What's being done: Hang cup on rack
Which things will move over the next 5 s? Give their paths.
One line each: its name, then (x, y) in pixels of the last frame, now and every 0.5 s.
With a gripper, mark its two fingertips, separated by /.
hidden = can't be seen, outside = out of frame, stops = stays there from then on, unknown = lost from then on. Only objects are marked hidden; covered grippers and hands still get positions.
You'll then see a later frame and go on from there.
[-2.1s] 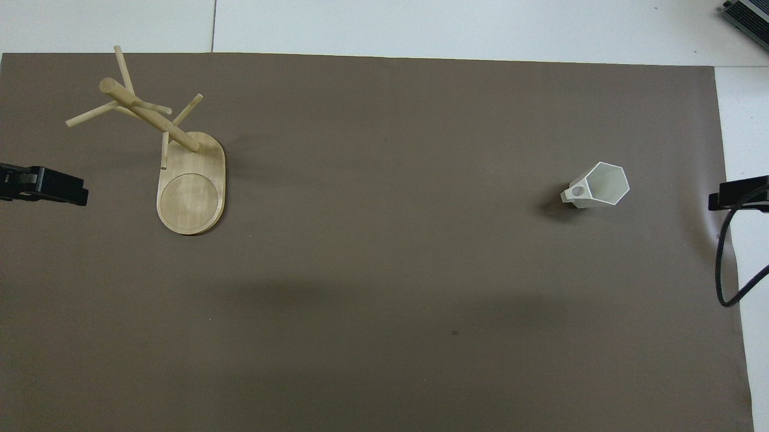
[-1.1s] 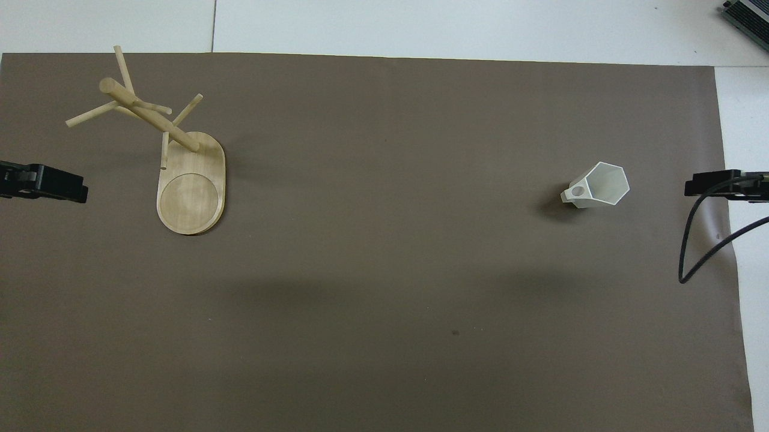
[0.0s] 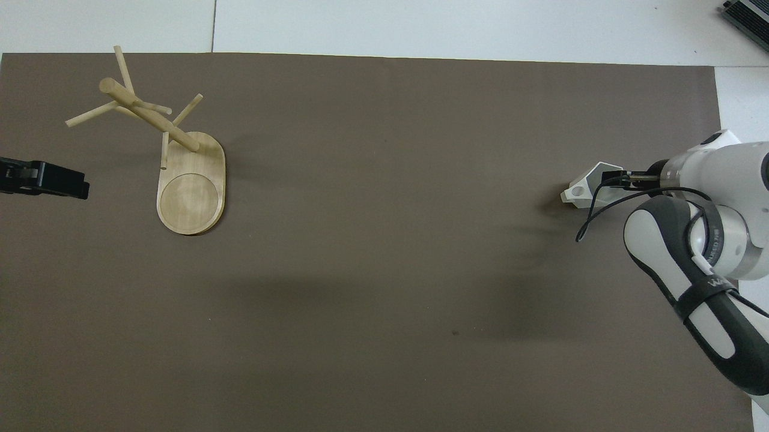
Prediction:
white faceted cup: (597, 186) (597, 186) (603, 179) (587, 170) (510, 149) (391, 157) (293, 173) (261, 202) (262, 210) stops
robot's left gripper: (87, 189)/(20, 185) (88, 188)/(20, 183) (88, 188)/(20, 183) (87, 188)/(20, 183) (96, 183)/(33, 165) (134, 182)/(84, 157) (145, 170)/(102, 131) (165, 184)/(135, 131) (210, 231)/(192, 172) (230, 253)/(216, 191) (260, 245)/(243, 180)
robot's right gripper: (651, 185)/(607, 181) (642, 185)/(611, 182) (626, 182)/(624, 182) (624, 178)/(621, 178) (527, 152)/(525, 152) (412, 164)/(409, 164) (320, 179)/(317, 179) (295, 204)/(292, 204) (298, 211)/(295, 211) stops

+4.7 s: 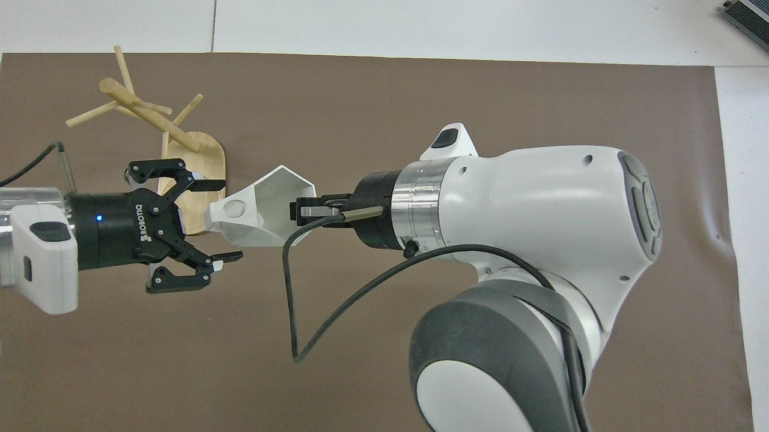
white faceted cup: (264, 210) (266, 211) (268, 206) (265, 201) (254, 190) (240, 177) (225, 162) (211, 141) (190, 117) (186, 113) (181, 116)
robot's left gripper: (243, 248)/(228, 184) (260, 245)/(243, 180) (265, 238)/(252, 189) (263, 236)/(250, 187) (255, 225)/(239, 178) (247, 214)/(226, 172) (229, 198)/(202, 166) (226, 175)/(197, 154) (203, 144)/(171, 129) (211, 138)/(181, 133) (210, 133)/(182, 138)
robot's right gripper: (299, 211)/(296, 211) (300, 212)/(297, 212) (303, 206)/(301, 206) (305, 206)/(298, 206) (329, 209)/(280, 205) (412, 186)/(361, 178) (558, 183)/(501, 188) (693, 176)/(635, 184) (760, 171)/(697, 176) outside/(727, 194) outside/(714, 202)

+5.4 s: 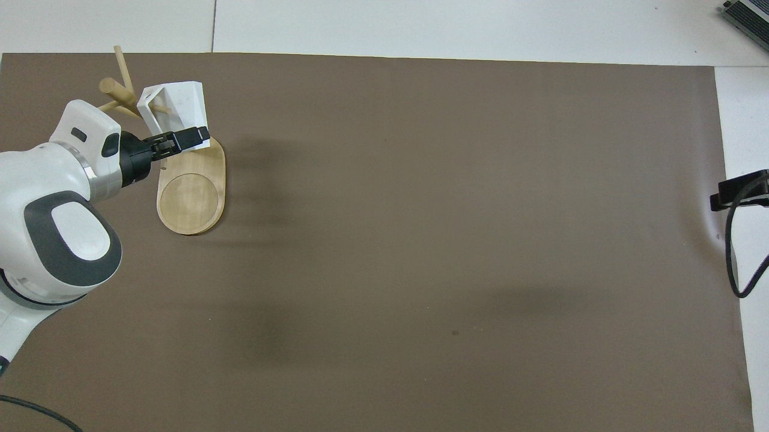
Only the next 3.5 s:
robot's left gripper: (207, 131)/(180, 140) (208, 132)/(179, 141) (200, 131)/(161, 136) (160, 165)/(111, 161) (106, 194)/(45, 186) (105, 201)/(43, 192) (92, 196)/(26, 186) (94, 191)/(28, 181)

